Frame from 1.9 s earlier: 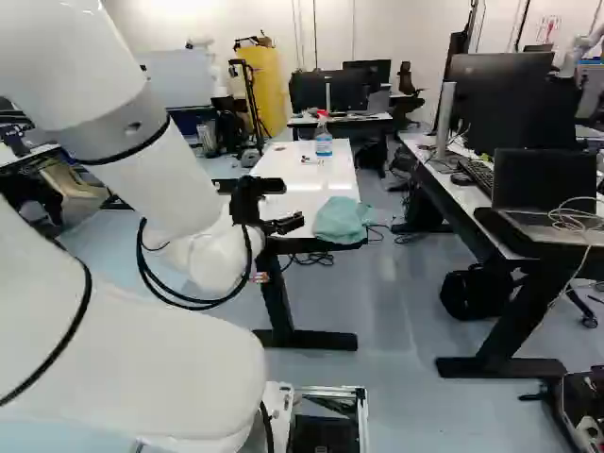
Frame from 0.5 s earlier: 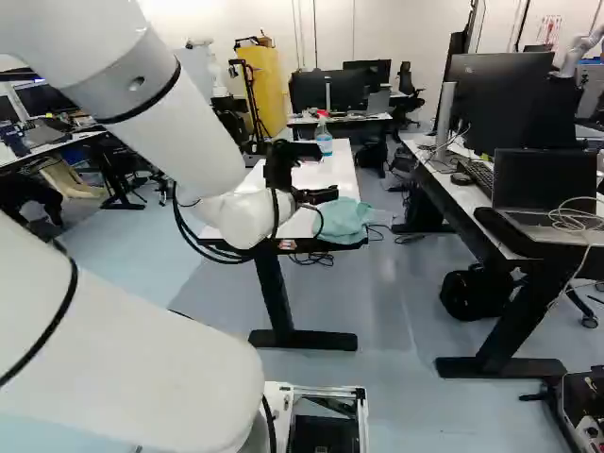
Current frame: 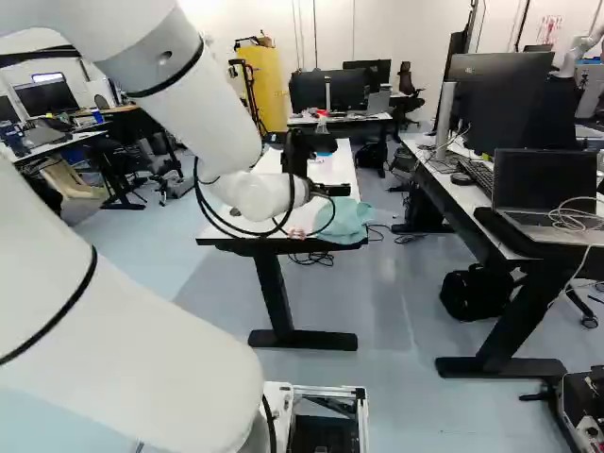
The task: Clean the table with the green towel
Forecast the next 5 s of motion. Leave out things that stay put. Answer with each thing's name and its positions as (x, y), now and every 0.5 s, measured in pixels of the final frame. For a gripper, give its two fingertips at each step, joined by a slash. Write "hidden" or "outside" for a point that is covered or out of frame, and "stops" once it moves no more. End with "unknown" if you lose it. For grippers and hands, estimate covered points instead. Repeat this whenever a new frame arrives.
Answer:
robot's right gripper: (303, 185)/(353, 191) (312, 191)/(360, 197) (319, 192)/(365, 199) (319, 193)/(365, 200) (319, 201)/(364, 209) (333, 204)/(350, 207) (341, 206)/(344, 206) (326, 203)/(359, 208) (319, 202)/(364, 210) (320, 208)/(360, 216) (336, 213)/(344, 214)

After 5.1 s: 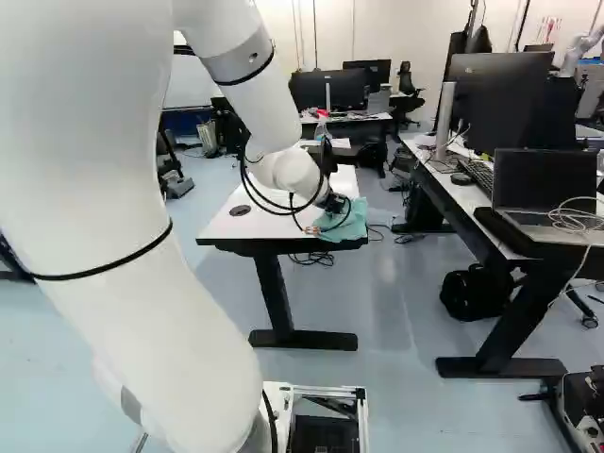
green towel: (341, 220) (340, 217) (340, 214) (337, 211) (326, 207) (314, 203) (301, 202) (292, 202) (289, 202) (288, 204) (287, 208)
robot's right gripper: (339, 213)/(342, 214) (340, 208)/(342, 209) (340, 199)/(342, 199) (336, 190)/(338, 190) (323, 186)/(325, 187) (309, 185)/(311, 185) (295, 184)/(297, 184) (282, 183)/(284, 183) (281, 183)/(283, 183) (282, 189)/(284, 189) (283, 199)/(284, 199)

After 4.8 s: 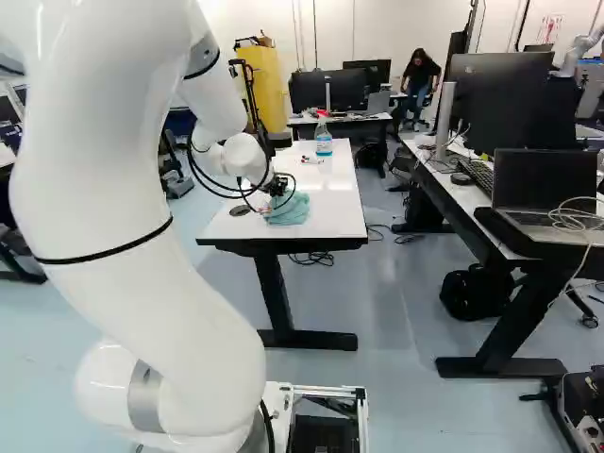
green towel: (287, 208) (286, 209) (286, 208) (286, 207) (286, 206) (284, 202) (278, 201) (271, 203) (273, 206) (277, 209) (286, 210)
robot's right gripper: (283, 196)/(284, 196) (283, 203)/(284, 203) (282, 209)/(284, 209) (283, 208)/(285, 208) (285, 201)/(287, 201) (280, 196)/(282, 196) (269, 195)/(270, 195) (258, 199)/(260, 199) (255, 206)/(257, 206) (264, 210)/(266, 210) (277, 210)/(279, 210)

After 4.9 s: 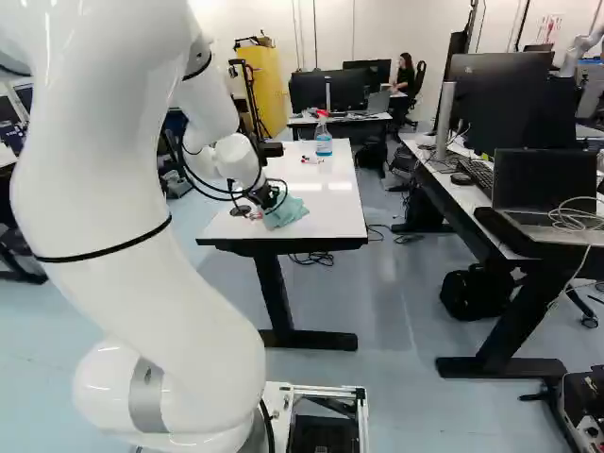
green towel: (284, 210) (294, 208) (299, 204) (295, 199) (288, 197) (280, 197) (277, 200) (276, 204) (278, 207) (280, 209) (279, 215)
robot's right gripper: (274, 210)/(276, 210) (287, 207)/(289, 207) (292, 200)/(294, 200) (289, 195)/(291, 195) (279, 192)/(281, 192) (268, 193)/(269, 193) (261, 198)/(263, 198) (260, 205)/(262, 204) (265, 210)/(267, 210) (269, 206)/(271, 206) (266, 211)/(268, 211)

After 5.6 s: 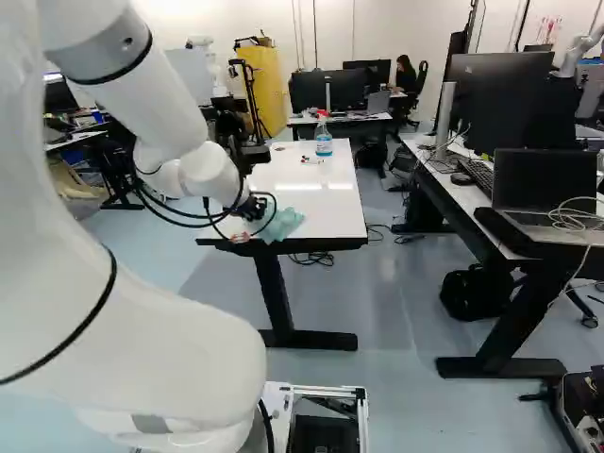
green towel: (276, 224) (276, 221) (276, 219) (276, 215) (274, 210) (272, 204) (269, 201) (266, 197) (267, 199) stops
robot's right gripper: (262, 221)/(264, 220) (262, 222)/(264, 222) (269, 212)/(271, 212) (273, 202)/(275, 202) (272, 195)/(274, 195) (269, 189)/(271, 188) (266, 183)/(267, 183) (263, 183)/(265, 183) (265, 190)/(266, 190) (265, 194)/(267, 194) (265, 200)/(267, 199)

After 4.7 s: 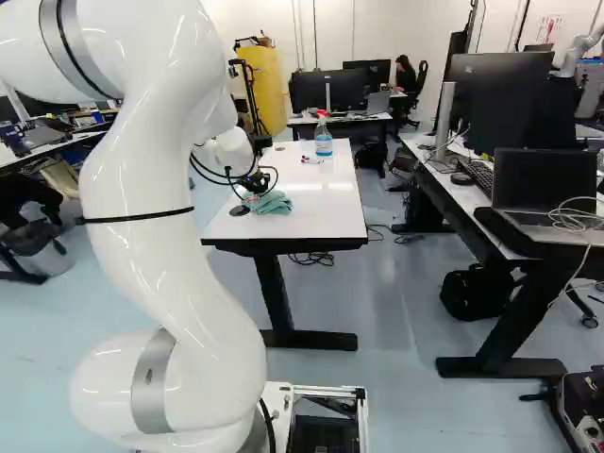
green towel: (267, 202) (267, 203) (272, 207) (279, 208) (280, 201) (275, 195) (265, 193) (260, 199) (262, 205) (266, 210) (270, 216)
robot's right gripper: (265, 196)/(267, 196) (265, 200)/(267, 200) (272, 202)/(273, 202) (281, 201)/(282, 201) (280, 195)/(282, 195) (273, 191)/(275, 191) (262, 191)/(264, 191) (256, 196)/(257, 196) (255, 202)/(257, 202) (262, 207)/(264, 207) (268, 213)/(269, 213)

